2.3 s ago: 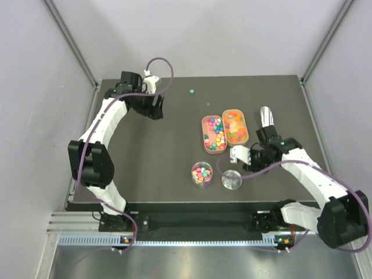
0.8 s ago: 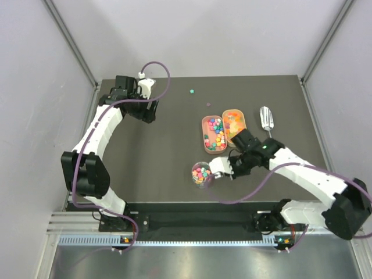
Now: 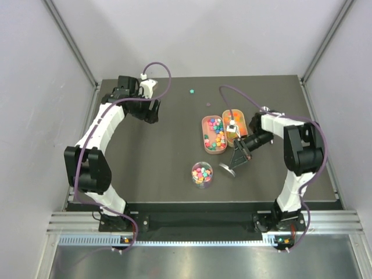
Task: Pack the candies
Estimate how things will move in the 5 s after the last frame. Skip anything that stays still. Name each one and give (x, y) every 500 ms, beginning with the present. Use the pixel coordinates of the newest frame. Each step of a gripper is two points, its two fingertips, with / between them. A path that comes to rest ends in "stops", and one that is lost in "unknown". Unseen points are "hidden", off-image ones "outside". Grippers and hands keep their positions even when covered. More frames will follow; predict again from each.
round silver jar lid: (227, 170) (226, 175) (226, 175) (226, 175) (226, 175) hidden (225, 154) (235, 160) (243, 159) (249, 157) (253, 154)
robot's left gripper: (144, 114)/(157, 120) (145, 116)/(159, 122) (142, 114)/(156, 120) (141, 117)/(155, 123) (140, 117)/(154, 123) (143, 117)/(157, 123) (147, 118)/(160, 124) (148, 120)/(160, 126) (149, 121)/(162, 127) stops
robot's right gripper: (229, 168)/(229, 168) (260, 133)/(261, 132) (245, 174)/(244, 169) (234, 180)/(231, 175) (232, 184)/(232, 183) (236, 135)/(236, 134) (225, 154)/(225, 154) (237, 152)/(237, 152) (249, 154)/(250, 157) (261, 148)/(267, 146) (269, 127)/(285, 112)

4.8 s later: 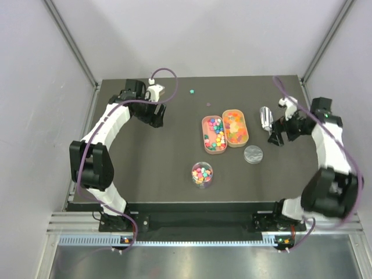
round silver jar lid: (253, 154) (253, 154) (253, 154) (253, 154) (253, 155) (253, 156) (256, 154) (236, 157) (209, 165) (202, 171) (202, 170)
robot's left gripper: (150, 118)/(163, 125) (150, 118)/(162, 125) (148, 122)/(161, 129) (148, 122)/(160, 130) (148, 123)/(160, 131) (148, 123)/(161, 131) (149, 120)/(162, 128) (147, 122)/(161, 128) (140, 126)/(155, 133) (134, 129)/(150, 135) (135, 129)/(150, 135)
robot's right gripper: (268, 141)/(282, 131) (253, 151)/(252, 132) (259, 163)/(252, 144) (258, 161)/(251, 144) (259, 162)/(252, 146) (259, 166)/(252, 149) (261, 165)/(257, 149) (237, 161)/(231, 141) (209, 167)/(199, 150) (212, 180)/(202, 165) (213, 178)/(203, 162)

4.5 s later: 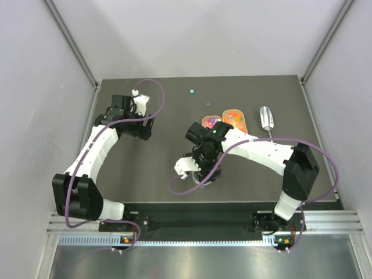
robot's left gripper: (134, 129)/(150, 135) (135, 129)/(151, 135) (134, 130)/(150, 135) (135, 131)/(151, 136) (135, 131)/(151, 137) (132, 131)/(148, 136) (129, 128)/(145, 133) (128, 129)/(144, 133) (129, 129)/(145, 133) (131, 129)/(147, 134) (156, 139)/(169, 152)
robot's right gripper: (212, 179)/(201, 164) (213, 178)/(203, 162) (211, 177)/(201, 162) (210, 178)/(199, 160) (213, 175)/(202, 156) (209, 161)/(207, 156) (208, 174)/(208, 174) (205, 175)/(205, 174) (197, 173)/(197, 173) (198, 169)/(197, 167) (204, 151)/(210, 126)

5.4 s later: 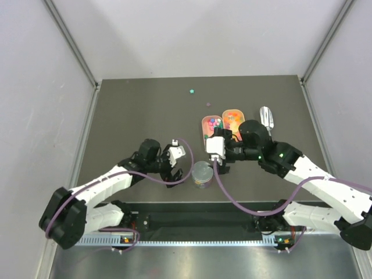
robot's left gripper: (177, 164)/(184, 181) (193, 174)/(195, 193) (197, 173)/(201, 191) (202, 170)/(206, 188) (204, 169)/(208, 186) stops
robot's right gripper: (209, 164)/(209, 139) (219, 181)/(213, 157) (220, 176)/(213, 154) (219, 175)/(212, 154) (216, 172)/(207, 152) (219, 175)/(207, 157) (216, 175)/(204, 157) (215, 175)/(205, 160) (215, 177)/(206, 160) (215, 179)/(207, 161) (220, 182)/(213, 163)

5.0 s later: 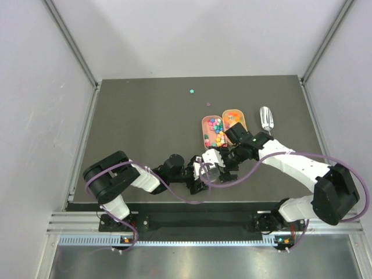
robot's right gripper: (221, 182)/(214, 163) (228, 191)/(222, 172) (229, 178)/(223, 158) (220, 170)/(210, 152) (220, 176)/(207, 160) (217, 175)/(205, 158) (216, 174)/(208, 161) (216, 175)/(210, 162) (215, 181)/(209, 161) (218, 172)/(209, 153) (220, 175)/(207, 158)

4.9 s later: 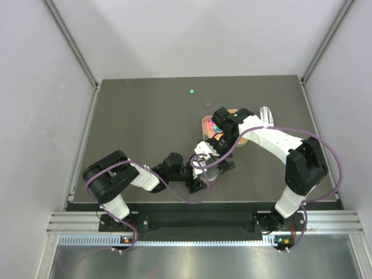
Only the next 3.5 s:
robot's left gripper: (204, 169)/(208, 186) (204, 169)/(208, 186) (204, 169)/(208, 186) (204, 169)/(208, 186) (204, 169)/(208, 186) (202, 169)/(205, 188) (191, 156)/(195, 176) (124, 117)/(145, 120)
robot's right gripper: (220, 174)/(207, 157) (218, 175)/(204, 159) (216, 174)/(205, 161) (215, 175)/(209, 161) (215, 176)/(213, 163) (219, 175)/(218, 156) (235, 167)/(236, 148) (263, 121)/(285, 116)

